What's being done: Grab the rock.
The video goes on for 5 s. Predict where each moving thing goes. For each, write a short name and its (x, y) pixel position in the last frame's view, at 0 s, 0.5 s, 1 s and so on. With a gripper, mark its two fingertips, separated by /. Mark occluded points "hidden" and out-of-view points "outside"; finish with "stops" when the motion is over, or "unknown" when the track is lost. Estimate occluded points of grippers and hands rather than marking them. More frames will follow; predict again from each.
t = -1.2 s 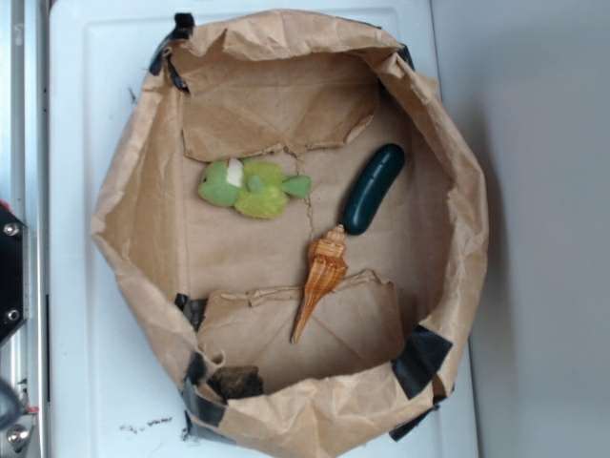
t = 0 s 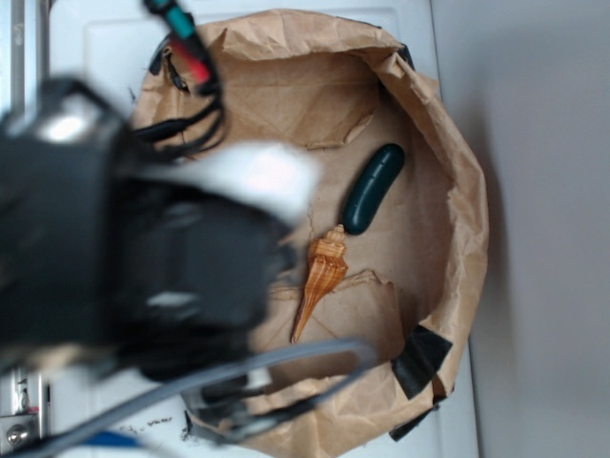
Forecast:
black robot gripper: (105, 296)/(214, 367) (133, 293)/(240, 363) (161, 290)/(265, 358) (190, 287)/(290, 354) (197, 301)/(294, 364) (231, 314)/(316, 366) (254, 303)/(334, 356) (293, 253)/(371, 304) (294, 237)/(366, 286) (255, 271)/(315, 320) (252, 298)/(302, 348)

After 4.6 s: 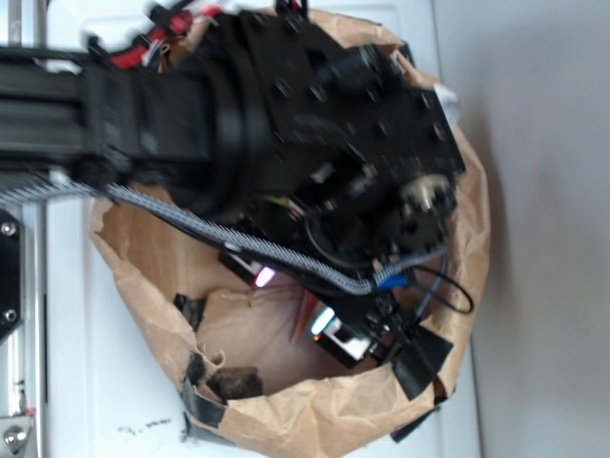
black robot gripper: (261, 280)/(318, 327) (250, 303)/(298, 354) (257, 319)/(301, 372) (256, 319)/(300, 372) (250, 324)/(293, 376) (236, 334)/(276, 387) (221, 345)/(255, 401) (215, 354)/(246, 410) (215, 360)/(245, 408) (212, 359)/(240, 408) (210, 356)/(236, 408)

